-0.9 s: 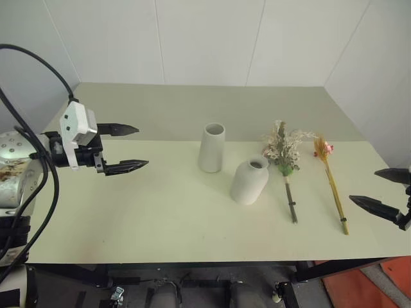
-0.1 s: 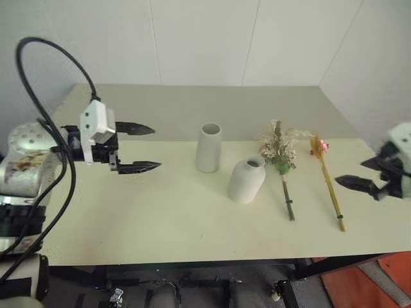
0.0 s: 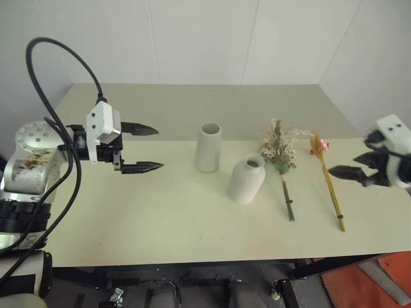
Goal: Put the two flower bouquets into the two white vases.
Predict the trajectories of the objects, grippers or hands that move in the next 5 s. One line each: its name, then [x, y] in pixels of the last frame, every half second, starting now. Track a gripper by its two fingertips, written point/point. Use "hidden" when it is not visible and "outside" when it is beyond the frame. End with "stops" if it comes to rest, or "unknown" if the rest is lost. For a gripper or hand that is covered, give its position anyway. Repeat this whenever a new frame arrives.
wheat bouquet with pink flowers: [328, 176] [330, 176] [320, 176] [326, 157] [306, 35] [262, 31] [233, 56] [223, 87] [221, 94] stops
left gripper: [159, 132]/[164, 165] [162, 137]/[167, 169] [160, 144]/[165, 175] [158, 143]/[162, 175] [153, 142]/[159, 172] [139, 143]/[147, 174] [133, 145]/[143, 176] [132, 145]/[142, 175] [139, 144]/[148, 175] [145, 143]/[154, 174] [146, 147]/[154, 177]
right gripper: [328, 171]/[353, 159] [317, 176]/[335, 169] [321, 181]/[326, 174] [327, 163]/[329, 159] [303, 37]/[308, 36] [254, 43]/[258, 43] [226, 70]/[230, 71] [218, 113]/[235, 106] [280, 132]/[303, 127] [278, 173]/[295, 168] [278, 177]/[286, 172]

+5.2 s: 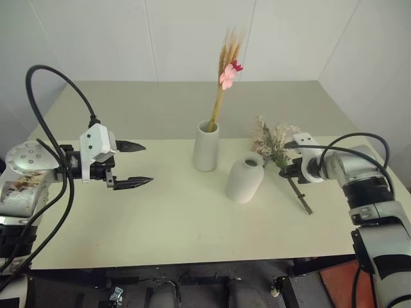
dried rose bouquet: [281, 160] [317, 61] [333, 39] [311, 57] [297, 75] [291, 114] [284, 131] [278, 129] [273, 128] [268, 128] [268, 128]
left gripper: [146, 148]/[153, 179] [146, 146]/[154, 176] [148, 143]/[155, 174] [147, 144]/[155, 175] [145, 144]/[153, 175] [147, 141]/[154, 173] [148, 141]/[155, 172] [149, 144]/[155, 174] [148, 145]/[154, 175] [143, 145]/[149, 175] [139, 144]/[146, 176]
right gripper: [280, 175]/[284, 169] [305, 96]/[311, 93] [304, 59]/[311, 60] [277, 91]/[284, 93] [260, 110]/[273, 111] [246, 148]/[277, 145] [263, 164]/[298, 155] [301, 157]/[335, 147] [343, 167]/[375, 151] [375, 191]/[401, 165] [381, 194]/[407, 168]

